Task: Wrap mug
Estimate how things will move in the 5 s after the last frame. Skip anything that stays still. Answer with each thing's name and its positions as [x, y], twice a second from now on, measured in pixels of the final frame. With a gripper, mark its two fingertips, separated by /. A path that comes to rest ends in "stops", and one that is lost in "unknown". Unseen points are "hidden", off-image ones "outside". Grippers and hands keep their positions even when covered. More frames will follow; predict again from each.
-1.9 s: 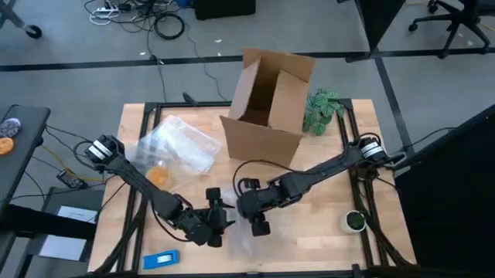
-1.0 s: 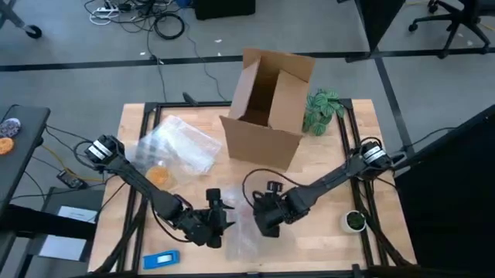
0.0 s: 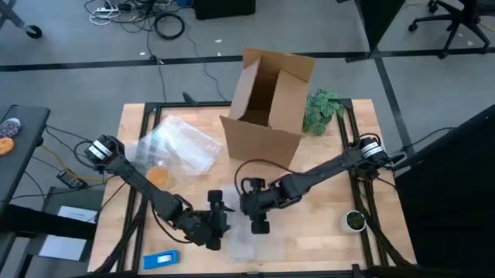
clear bubble wrap sheet: [252, 222] [253, 223] [253, 223] [251, 219] [248, 221] [246, 221] [251, 220] [259, 220] [265, 219] stops
left gripper: [235, 211]/[231, 225] [238, 210]/[232, 225] [241, 210]/[234, 225] [240, 208]/[237, 223] [238, 202]/[238, 216] [221, 214]/[222, 229] [223, 214]/[225, 229] [238, 206]/[240, 220] [244, 203]/[246, 218] stops
right gripper: [242, 208]/[241, 204] [244, 210]/[242, 205] [245, 212]/[244, 207] [241, 209]/[240, 205] [241, 207]/[240, 202] [242, 209]/[241, 204] [245, 209]/[245, 204] [251, 207]/[250, 203] stops

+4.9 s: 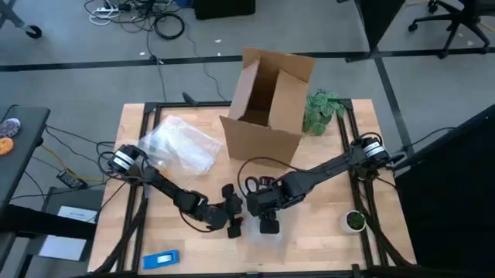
clear bubble wrap sheet: [266, 221] [271, 218] [273, 217] [274, 216] [274, 216] [274, 215] [274, 215] [275, 214] [276, 212] [279, 208] [280, 208]
left gripper: [244, 202]/[244, 219] [244, 198]/[249, 213] [245, 199]/[249, 214] [245, 199]/[247, 213] [250, 194]/[252, 209] [258, 196]/[261, 211] stops
right gripper: [251, 210]/[251, 205] [253, 208]/[252, 203] [253, 208]/[253, 203] [254, 208]/[253, 203] [254, 208]/[253, 203] [256, 207]/[255, 199] [266, 201]/[264, 186] [267, 202]/[264, 185] [260, 206]/[258, 190] [253, 211]/[251, 198] [254, 209]/[254, 201]

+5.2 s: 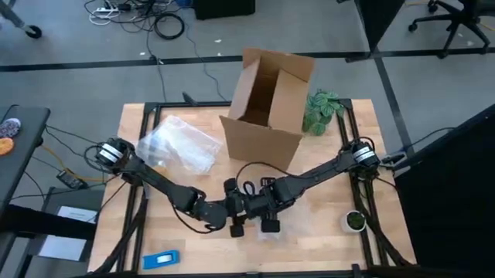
left gripper: [256, 198]/[258, 212] [261, 198]/[264, 213] [261, 198]/[264, 213] [253, 202]/[255, 215] [252, 204]/[255, 218] [253, 206]/[257, 222] [253, 208]/[255, 224] [252, 208]/[254, 224] [254, 204]/[259, 220] [258, 199]/[263, 215] [258, 199]/[261, 215]

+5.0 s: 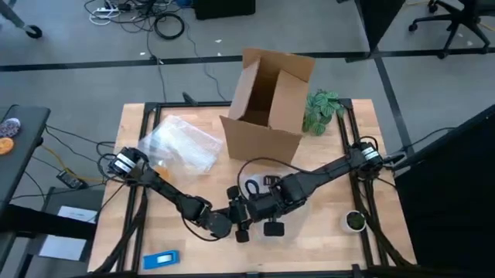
left gripper: [258, 199]/[261, 215] [257, 199]/[260, 215] [247, 199]/[250, 214] [235, 202]/[238, 216] [236, 206]/[240, 220] [239, 206]/[243, 220] [250, 203]/[256, 217] stops
right gripper: [257, 212]/[254, 202] [254, 208]/[253, 202] stops

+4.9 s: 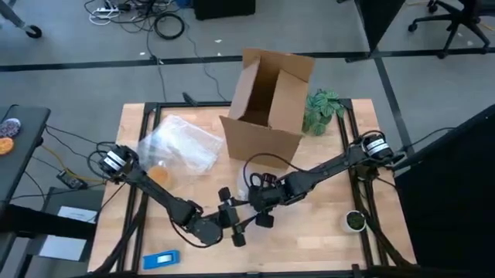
clear bubble wrap sheet: [271, 201] [271, 203] [272, 206] [272, 207] [268, 209] [265, 209] [261, 209] [257, 209] [253, 210] [258, 209] [265, 209]
left gripper: [251, 202]/[258, 215] [251, 202]/[254, 215] [252, 193]/[254, 207] [254, 195]/[257, 208] [254, 195]/[257, 209] [249, 194]/[253, 210] [245, 194]/[249, 212] [240, 194]/[243, 213] [234, 196]/[237, 213] [242, 199]/[245, 216] [254, 201]/[256, 219]
right gripper: [252, 204]/[251, 198] [254, 207]/[253, 202] [254, 209]/[253, 203] [258, 210]/[258, 200] [267, 213]/[267, 196] [262, 211]/[261, 198] [257, 209]/[256, 200] [254, 207]/[253, 201] [254, 206]/[253, 201] [258, 205]/[257, 200] [263, 204]/[262, 199]

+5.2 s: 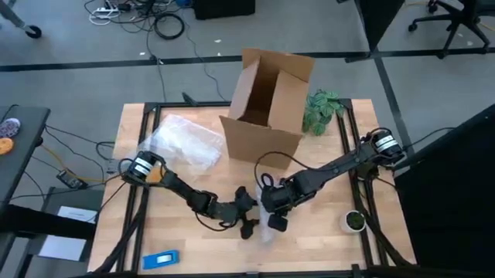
clear bubble wrap sheet: [268, 208] [270, 200] [272, 192] [272, 193] [273, 195] [273, 195] [273, 196] [273, 196] [271, 197] [267, 198] [262, 199]
left gripper: [258, 202]/[261, 221] [254, 198]/[258, 216] [249, 196]/[253, 213] [248, 199]/[252, 216] [256, 197]/[261, 216] [267, 191]/[273, 209] [273, 193]/[277, 211] [273, 193]/[276, 210] [259, 186]/[265, 203] [248, 189]/[254, 205] [239, 194]/[244, 210]
right gripper: [265, 203]/[264, 198] [266, 195]/[265, 190] [266, 190]/[266, 183] [264, 191]/[264, 184] [265, 194]/[264, 187] [266, 197]/[265, 188] [268, 199]/[266, 187] [268, 199]/[266, 183] [267, 195]/[266, 185] [265, 194]/[264, 187] [262, 195]/[261, 188]

